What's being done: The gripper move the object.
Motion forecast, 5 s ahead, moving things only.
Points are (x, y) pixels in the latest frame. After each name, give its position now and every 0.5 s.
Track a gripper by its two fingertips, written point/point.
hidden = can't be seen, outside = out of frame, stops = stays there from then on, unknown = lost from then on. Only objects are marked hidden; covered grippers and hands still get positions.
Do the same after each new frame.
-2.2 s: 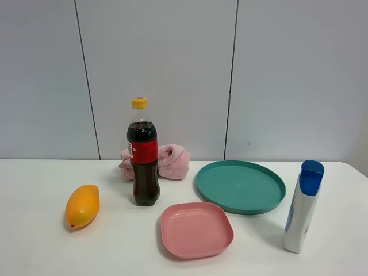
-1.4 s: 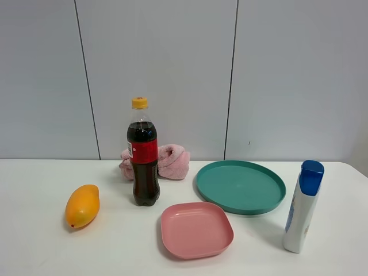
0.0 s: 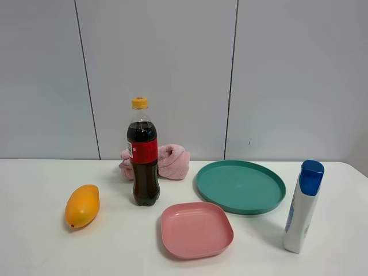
black robot gripper: outside outside outside (26, 108)/(0, 105) (68, 96)/(25, 92) (113, 107)/(65, 104) (124, 128)/(78, 124) (133, 149)/(90, 145) (141, 159)/(100, 154) (151, 149)/(111, 144) (162, 147)/(121, 142)

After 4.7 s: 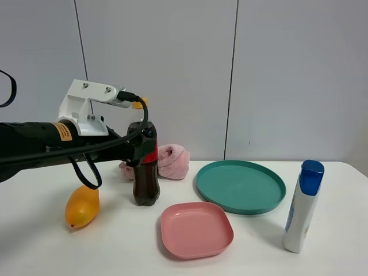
cola bottle with red label and yellow cap: (143, 154) (143, 154) (143, 154) (144, 154) (147, 155) (165, 125) (194, 89) (218, 95) (240, 107) (240, 136) (241, 139)
black robot gripper: (155, 144)/(114, 140) (165, 148)/(124, 143) (173, 148)/(131, 143) (174, 155)/(134, 149) (167, 152)/(139, 148) (186, 123)/(156, 118) (214, 84)/(185, 82) (241, 92)/(211, 89) (264, 104)/(234, 101) (264, 135)/(235, 131) (264, 139)/(235, 134)

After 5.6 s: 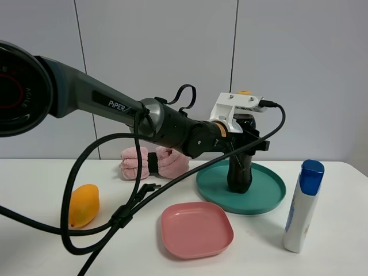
black robot gripper: (265, 143)/(235, 137) (268, 135)/(236, 131) (271, 128)/(237, 125) (290, 58)/(248, 60) outside outside (86, 6)/(52, 0) outside outside outside outside

